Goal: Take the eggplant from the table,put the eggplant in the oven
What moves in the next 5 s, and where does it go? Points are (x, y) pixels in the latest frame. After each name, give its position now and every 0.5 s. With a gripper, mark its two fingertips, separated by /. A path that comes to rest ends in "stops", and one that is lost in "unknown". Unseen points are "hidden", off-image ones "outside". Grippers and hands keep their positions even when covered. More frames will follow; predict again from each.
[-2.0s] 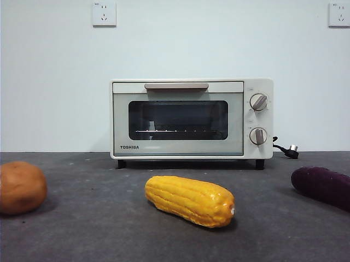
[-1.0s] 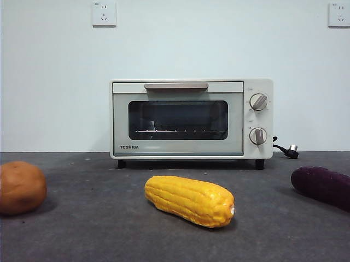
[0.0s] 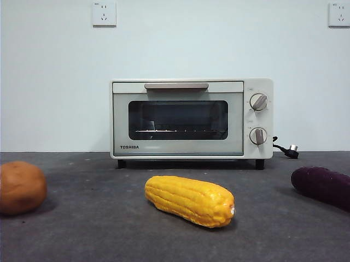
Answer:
oven door with glass window: (178, 118) (178, 118) (178, 118) (178, 118) (178, 118) (178, 118) (178, 118) (178, 118) (178, 121) (177, 137) (177, 159)
left gripper: outside outside outside (123, 28)/(125, 25) (152, 42)/(153, 39) (166, 60)/(168, 57) (164, 74)/(166, 71) (168, 82)/(170, 79) (197, 90)/(198, 87) (218, 104)/(220, 102) (219, 102)/(221, 99)

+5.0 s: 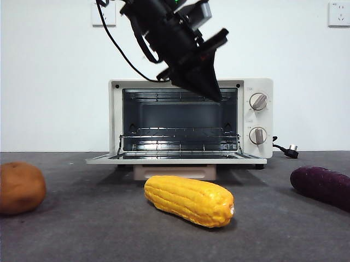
purple eggplant: (331, 189) (331, 189) (331, 189) (331, 189) (331, 189) (331, 189) (331, 189) (328, 174) (299, 113) (213, 87) (180, 105)
right gripper: outside outside outside outside outside (349, 172)/(349, 174) (349, 202)/(349, 205) (349, 203)/(349, 205) outside (224, 94)/(239, 103) (180, 108)/(189, 117)

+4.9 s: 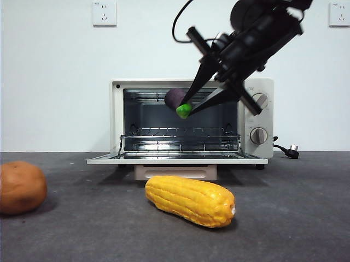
purple eggplant: (178, 102) (189, 114) (213, 116) (217, 123) stops
right gripper: (180, 106)/(189, 115) (181, 116)/(190, 124) (204, 122)/(212, 127) (202, 117)/(216, 133) (205, 119)/(223, 130) (210, 113)/(230, 123) (233, 31)/(257, 41) outside outside outside outside

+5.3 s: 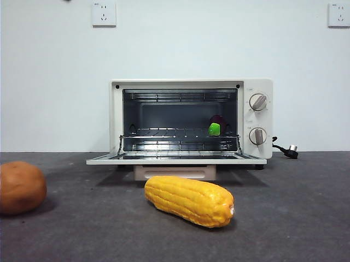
purple eggplant: (217, 124) (217, 124) (217, 124) (217, 124) (217, 124) (218, 124) (218, 122) (215, 118) (214, 117) (213, 118) (212, 120)
oven door with glass window: (177, 160) (177, 160) (177, 160) (177, 160) (177, 160) (178, 159) (178, 150) (178, 132) (178, 126) (178, 121) (178, 118)
left gripper: (67, 1)/(69, 0) (71, 79)/(74, 77) (75, 125)/(77, 122) (77, 167)/(79, 163) (88, 171)/(91, 167) (97, 182)/(100, 177) (103, 170)/(105, 166) (110, 134)/(112, 130) (113, 123)/(115, 119) (114, 109)/(115, 106) (115, 95)/(116, 92)

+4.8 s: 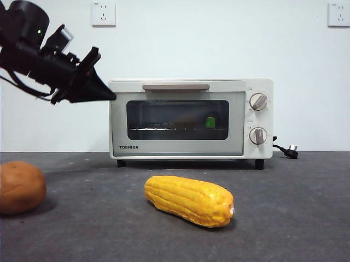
left gripper: (115, 99)/(116, 96) (115, 90)/(116, 87) (110, 43)/(112, 40) outside outside outside outside outside outside outside outside

